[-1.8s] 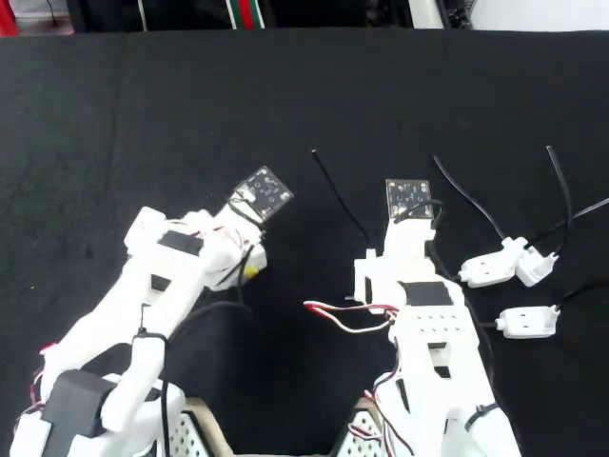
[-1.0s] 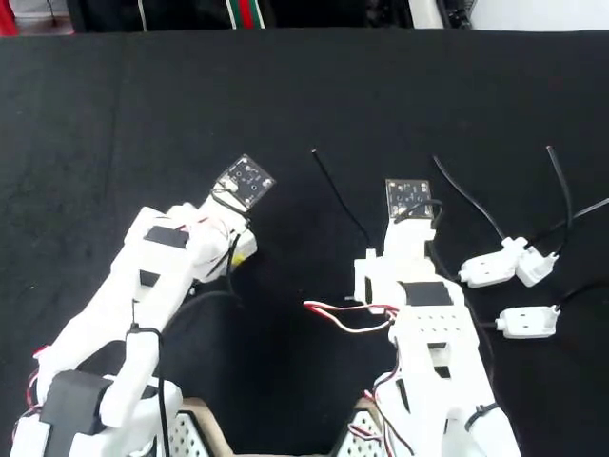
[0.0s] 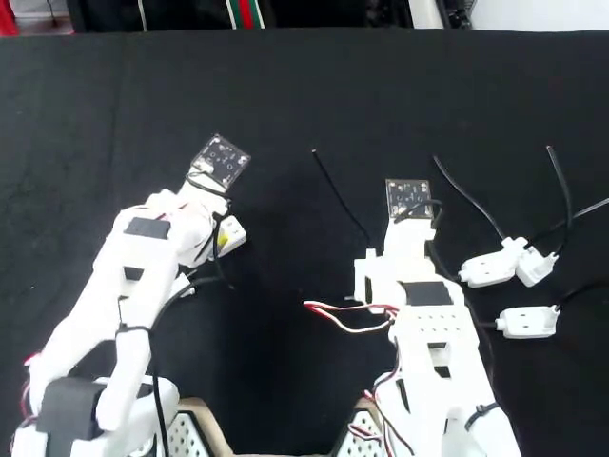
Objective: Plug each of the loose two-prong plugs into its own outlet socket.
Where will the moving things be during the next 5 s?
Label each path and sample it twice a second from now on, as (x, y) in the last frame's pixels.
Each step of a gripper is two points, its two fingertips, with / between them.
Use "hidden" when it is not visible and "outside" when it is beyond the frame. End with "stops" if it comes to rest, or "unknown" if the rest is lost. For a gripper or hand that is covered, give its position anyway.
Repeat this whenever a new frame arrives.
white two-prong plug with black cord: (372, 261) (298, 220) (234, 187) (207, 207) (210, 211) (207, 213) (221, 221) hidden hidden hidden hidden
left gripper: (203, 226)/(226, 241) (132, 232)/(168, 235) (139, 231)/(176, 235) (160, 217)/(195, 230) (161, 219)/(197, 229) (160, 220)/(194, 234) (148, 222)/(190, 222) (119, 249)/(159, 250) (105, 272)/(142, 276) (103, 276)/(139, 280) (103, 276)/(139, 280)
right gripper: (366, 267)/(383, 265) (289, 227)/(307, 219) (222, 193)/(242, 187) (195, 214)/(216, 208) (198, 217)/(218, 213) (195, 219)/(215, 217) (206, 225)/(228, 224) (296, 247)/(313, 242) (304, 271)/(319, 264) (304, 278)/(320, 271) (304, 280)/(320, 273)

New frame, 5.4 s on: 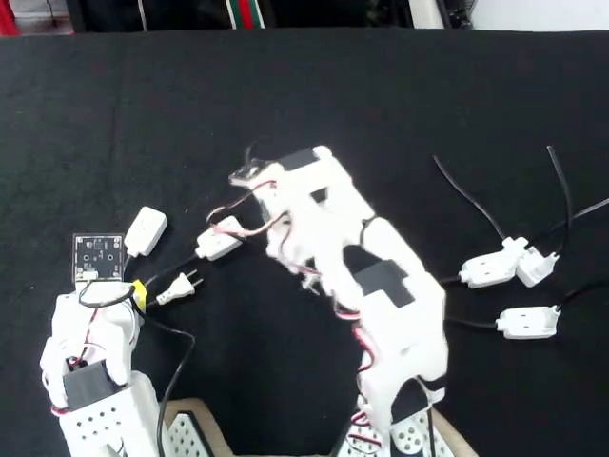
white two-prong plug with black cord: hidden hidden hidden hidden hidden (232, 226) (264, 231) (260, 227) (250, 221) (234, 215) (232, 212)
left gripper: (103, 276)/(139, 280) (103, 276)/(139, 280) (103, 276)/(139, 280) (103, 276)/(139, 280) (138, 259)/(178, 270) (186, 243)/(226, 265) (212, 226)/(247, 251) (194, 225)/(237, 241) (81, 268)/(122, 266) (38, 301)/(73, 293) (38, 301)/(73, 293)
right gripper: (304, 282)/(320, 274) (301, 287)/(317, 279) (317, 256)/(333, 248) (295, 203)/(311, 196) (246, 205)/(267, 196) (214, 224)/(242, 215) (245, 227)/(272, 221) (243, 226)/(269, 217) (236, 223)/(259, 215) (222, 223)/(244, 213) (219, 220)/(242, 211)

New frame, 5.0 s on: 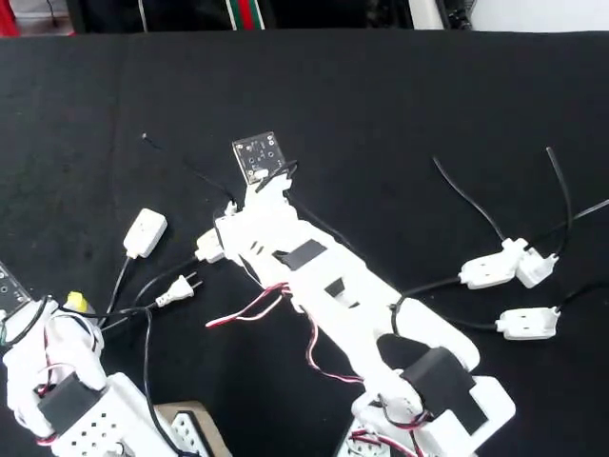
white outlet socket with black cord: (221, 240) (221, 240) (223, 240) (224, 244) (224, 248) hidden hidden hidden hidden (226, 252) (226, 253)
left gripper: (38, 301)/(73, 293) (38, 301)/(73, 293) (38, 301)/(73, 293) (38, 301)/(73, 293) (38, 301)/(73, 293) (102, 269)/(136, 272) (166, 238)/(200, 251) (159, 241)/(195, 253) (135, 252)/(174, 262) (83, 278)/(122, 278) (77, 284)/(115, 283)
right gripper: (219, 220)/(242, 211) (220, 223)/(242, 213) (227, 221)/(249, 211) (229, 222)/(250, 212) (227, 224)/(248, 213) (217, 216)/(242, 208) (208, 208)/(236, 202) (216, 217)/(242, 209) (230, 229)/(251, 220) (235, 239)/(254, 228) (232, 239)/(251, 228)

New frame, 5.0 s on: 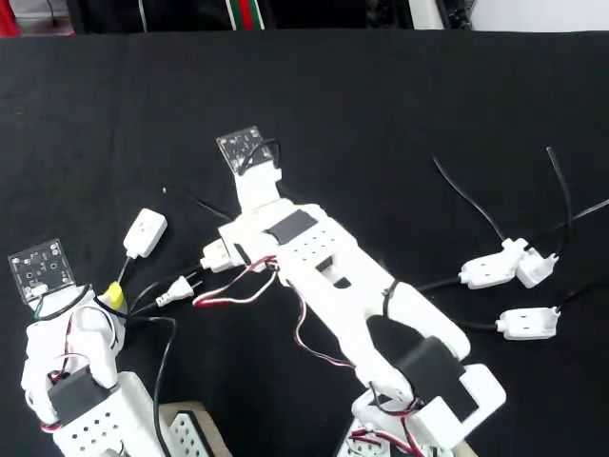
white two-prong plug with black cord: hidden hidden hidden hidden (247, 235) (319, 209) (480, 214) (488, 222) hidden (488, 222) (488, 222)
white outlet socket with black cord: (226, 253) (226, 253) (226, 254) (226, 255) (245, 257) (314, 238) (462, 230) (467, 230) hidden (467, 230) (467, 230)
left gripper: (77, 284)/(115, 283) (77, 284)/(115, 283) (77, 284)/(115, 283) (77, 284)/(115, 283) (77, 284)/(115, 283) (77, 284)/(115, 283) (77, 284)/(115, 283) (75, 284)/(113, 283) (69, 287)/(107, 286) (107, 238)/(152, 236) (119, 227)/(167, 227)
right gripper: (232, 239)/(251, 228) (232, 237)/(251, 227) (231, 237)/(250, 227) (228, 241)/(247, 230) (242, 243)/(261, 232) (313, 216)/(332, 208) (472, 215)/(491, 217) (469, 206)/(500, 211) (348, 179)/(383, 171) (312, 182)/(340, 174) (323, 195)/(349, 188)

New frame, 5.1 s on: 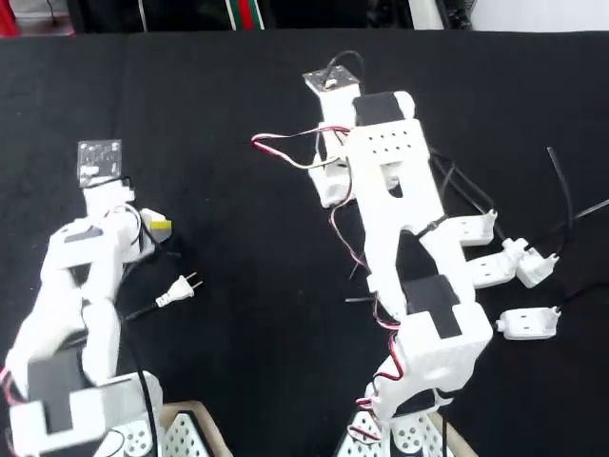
white two-prong plug with black cord: (178, 290) (178, 290) (178, 290) (168, 301) (164, 308) (163, 318) (235, 260) (326, 204) (356, 219) (362, 220) (362, 221)
left gripper: (122, 225)/(169, 225) (133, 221)/(169, 227) (30, 284)/(65, 275) (2, 338)/(27, 322) (0, 364)/(11, 347) (0, 366)/(11, 348) (26, 337)/(46, 327) (117, 291)/(146, 299) (201, 289)/(229, 313) (213, 292)/(243, 317) (219, 285)/(241, 308)
right gripper: (325, 198)/(350, 190) (316, 208)/(343, 198) (245, 252)/(265, 233) (183, 290)/(181, 267) (164, 329)/(162, 301) (162, 328)/(158, 308) (235, 269)/(233, 250) (325, 213)/(333, 197) (353, 227)/(367, 216) (357, 227)/(373, 216) (357, 228)/(372, 217)

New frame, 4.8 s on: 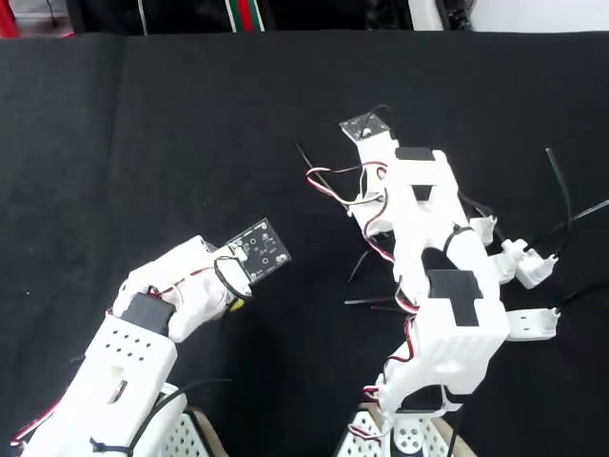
left gripper: (219, 284)/(240, 307) (218, 287)/(242, 309) (218, 290)/(244, 312) (217, 293)/(245, 315) (207, 284)/(233, 304) (196, 275)/(220, 292) (198, 274)/(222, 291) (209, 277)/(233, 296) (219, 281)/(245, 301) (210, 285)/(236, 305) (204, 279)/(229, 298)

